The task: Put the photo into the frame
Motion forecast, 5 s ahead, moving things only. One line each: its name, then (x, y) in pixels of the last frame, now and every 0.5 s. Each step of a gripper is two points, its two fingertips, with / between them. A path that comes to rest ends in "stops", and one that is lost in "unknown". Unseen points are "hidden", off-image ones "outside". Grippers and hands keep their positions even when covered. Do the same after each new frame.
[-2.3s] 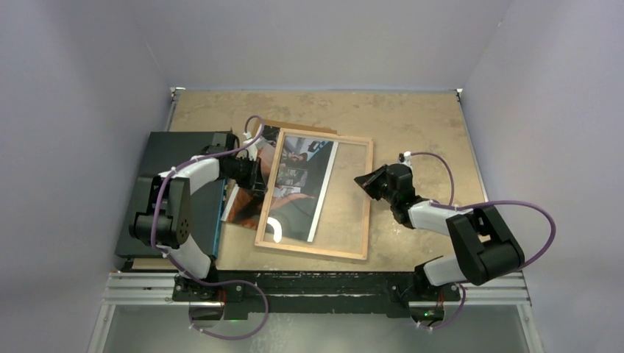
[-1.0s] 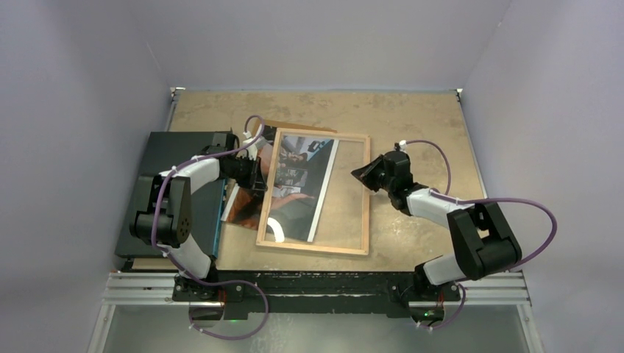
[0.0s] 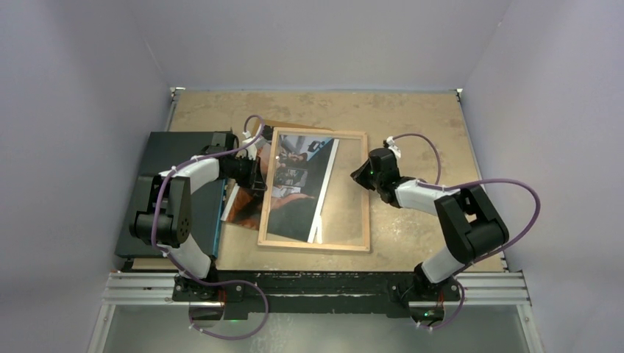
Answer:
wooden picture frame: (315, 189) (315, 189) (315, 189) (325, 189) (337, 188) (347, 189) (347, 193) (347, 197) (347, 199) (347, 199) (353, 200)
clear glazing sheet: (315, 189) (315, 188) (317, 180) (349, 158) (388, 133) (422, 113) (428, 115) stops
robot's left gripper: (267, 188)/(268, 188) (267, 187)/(268, 188) (266, 188)/(269, 188) (267, 187)/(276, 190) (281, 182)/(285, 183) (309, 157)/(312, 160) (318, 147)/(320, 151) (321, 157)/(323, 160) (280, 138)/(296, 146) (266, 195)/(287, 198) (278, 198)/(289, 198)
robot's right gripper: (352, 176)/(352, 176) (351, 175)/(352, 175) (345, 158)/(345, 158) (376, 128)/(376, 128) (418, 101)/(418, 101) (453, 92)/(453, 92) (461, 93)/(461, 93) (457, 99)/(457, 99) (455, 103)/(455, 103) (451, 105)/(451, 105) (449, 105)/(449, 105)

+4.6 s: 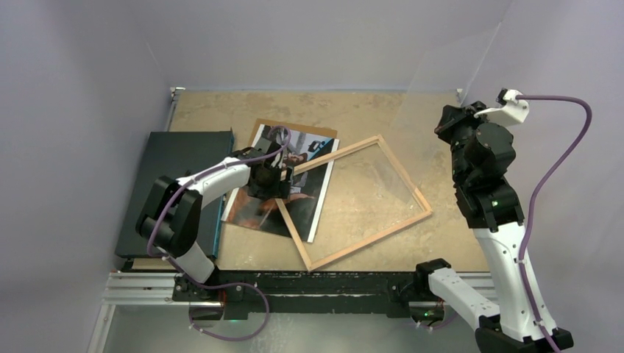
wooden picture frame: (347, 199) (355, 201) (357, 195) (360, 189) (344, 180) (345, 185) (345, 186) (344, 187) (343, 188) (342, 190) (346, 188)
clear glazing sheet: (432, 119) (431, 117) (431, 113) (431, 109) (425, 112) (419, 117) (416, 119) (413, 120) (409, 122) (404, 123) (403, 124)
robot's left gripper: (266, 198)/(289, 200) (283, 197)/(290, 197) (303, 167)/(307, 168) (307, 129)/(311, 131) (303, 118)/(307, 120) (303, 123)/(311, 129) (279, 137)/(302, 143) (275, 195)/(298, 196) (281, 164)/(305, 167) (269, 175)/(286, 180) (274, 178)/(277, 179)
robot's right gripper: (449, 105)/(449, 105) (449, 105)/(449, 105) (450, 100)/(450, 100) (458, 95)/(458, 95) (451, 96)/(451, 96) (440, 104)/(440, 104) (439, 104)/(439, 104) (433, 107)/(433, 107) (430, 109)/(430, 109) stops

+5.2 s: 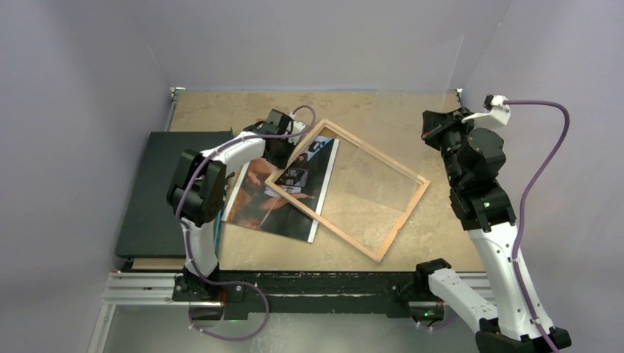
wooden picture frame: (349, 186) (362, 173) (361, 170) (361, 170) (361, 170) (359, 188) (358, 204) (345, 182) (340, 182) stops
clear glazing sheet: (403, 124) (403, 124) (404, 124) (404, 125) (406, 127) (405, 127) (404, 127) (397, 127) (380, 129) (355, 129) (344, 146)
robot's left gripper: (282, 165)/(285, 167) (300, 141)/(302, 144) (298, 130)/(306, 138) (277, 137)/(304, 140) (285, 168)/(310, 167) (304, 166)/(308, 165) (309, 165)/(312, 165) (291, 144)/(295, 143) (287, 147)/(296, 147) (265, 129)/(292, 133) (240, 139)/(264, 140)
robot's right gripper: (428, 111)/(428, 111) (428, 111)/(428, 111) (429, 111)/(429, 111) (429, 113)/(429, 113) (431, 114)/(431, 114) (430, 114)/(430, 114) (429, 114)/(429, 114) (426, 114)/(426, 114) (413, 117)/(413, 117) (386, 113)/(386, 113) (366, 131)/(366, 131)

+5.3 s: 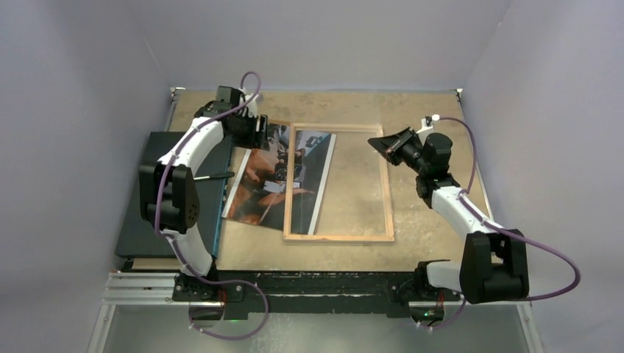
clear glazing sheet: (336, 158) (335, 158) (337, 163) (337, 166) (336, 169) (336, 171) (336, 172) stops
robot's left gripper: (254, 147)/(270, 149) (279, 165)/(284, 166) (281, 169)/(284, 170) (284, 174)/(285, 175) (286, 179)/(287, 179) stops
robot's right gripper: (369, 140)/(369, 140) (371, 134)/(371, 134) (374, 137)/(374, 137) (372, 143)/(372, 143) (371, 144)/(371, 144) (369, 146)/(369, 146) (368, 149)/(368, 149) stops

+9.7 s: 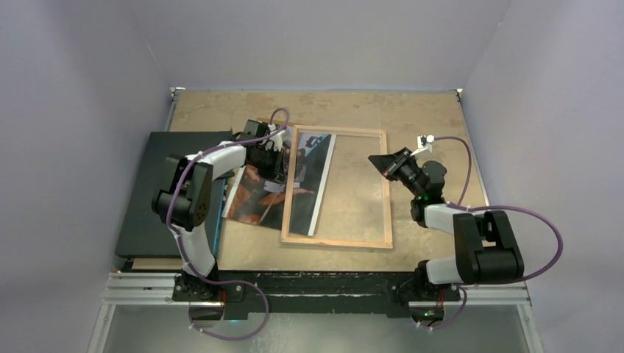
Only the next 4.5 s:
clear glazing sheet: (334, 175) (334, 178) (333, 180) (332, 181) (332, 183) (333, 186) (335, 191) (335, 194) (335, 190) (336, 188)
robot's right gripper: (370, 156)/(370, 156) (371, 161)/(371, 161) (366, 161)/(366, 161) (364, 159)/(364, 159) (365, 161)/(365, 161) (368, 169)/(368, 169) (371, 175)/(371, 175) (372, 183)/(372, 183) (369, 176)/(369, 176) (364, 170)/(372, 175)

